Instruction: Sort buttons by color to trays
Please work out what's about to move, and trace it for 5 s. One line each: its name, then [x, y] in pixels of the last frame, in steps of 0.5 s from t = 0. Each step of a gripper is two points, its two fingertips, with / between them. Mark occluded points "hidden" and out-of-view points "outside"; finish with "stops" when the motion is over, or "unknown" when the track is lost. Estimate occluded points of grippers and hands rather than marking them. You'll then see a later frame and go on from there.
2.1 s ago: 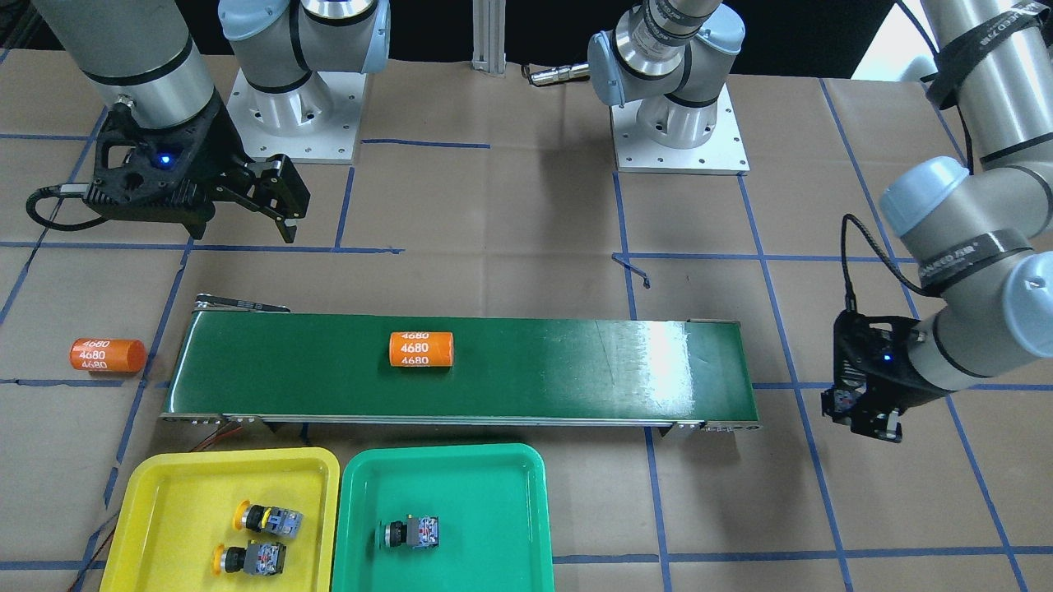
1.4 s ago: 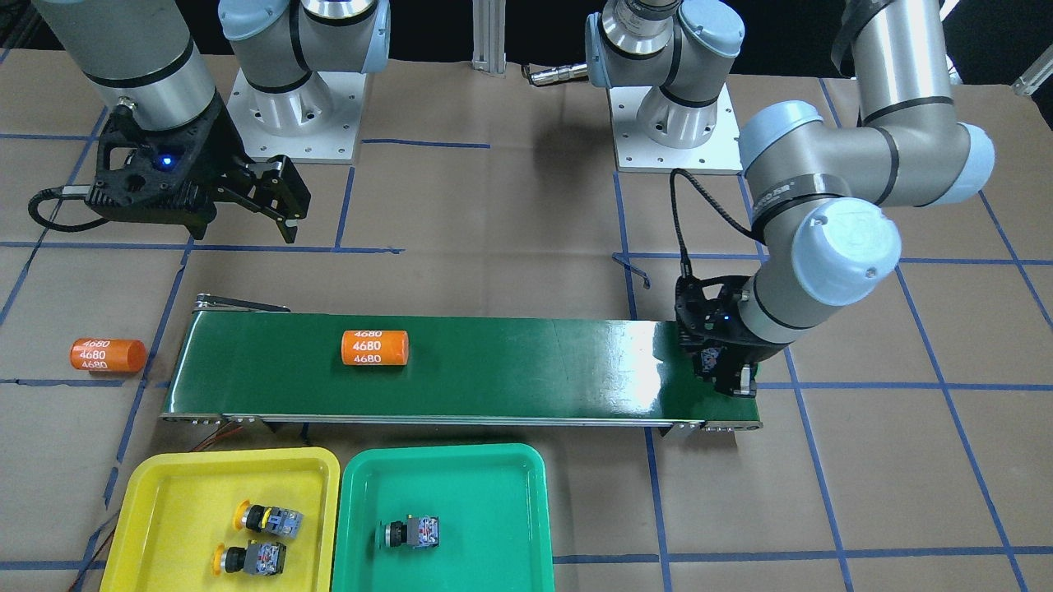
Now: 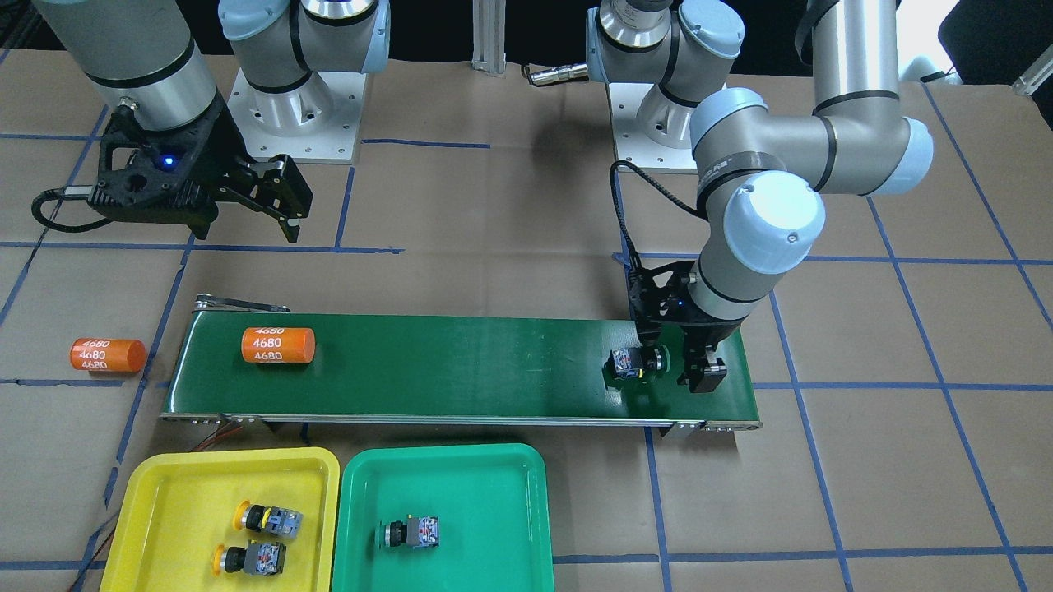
orange cylinder marked 4680: [278, 345] [246, 344] [214, 342] [182, 341] [140, 387] [120, 411] stops
green push button: [637, 362] [607, 361] [578, 361] [549, 360] [508, 359] [470, 359] [435, 358] [399, 357] [364, 356] [332, 356] [304, 359]
robot's left gripper: [681, 377]/[669, 320] [738, 309]/[699, 254] [766, 239]/[695, 209] [774, 199]/[697, 190] [773, 186]/[696, 179] stops
robot's right gripper: [290, 235]/[207, 231] [294, 233]/[212, 230] [315, 236]/[238, 235] [326, 230]/[249, 249] [322, 221]/[257, 265] [318, 225]/[266, 278] [318, 274]/[285, 332] [336, 316]/[309, 375] [355, 323]/[333, 378] [317, 336]/[305, 371] [286, 346]/[279, 370]

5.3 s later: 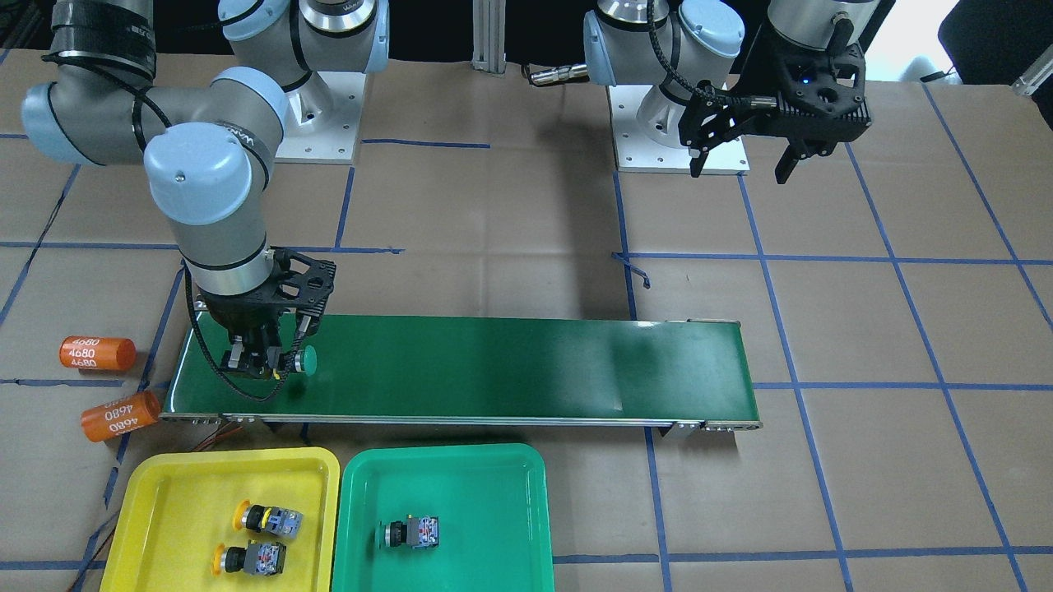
green push button: [286, 360] [264, 375] hidden hidden hidden hidden hidden hidden [400, 587] stops
robot's right gripper: [271, 347]/[262, 372] [245, 359]/[230, 387] [297, 449]/[275, 480] [371, 552]/[356, 588] [386, 580]/outside [387, 548]/outside [349, 430]/[288, 510] [249, 295]/[147, 330] [247, 203]/[153, 209] [293, 181]/[208, 181] [314, 182]/[230, 180]

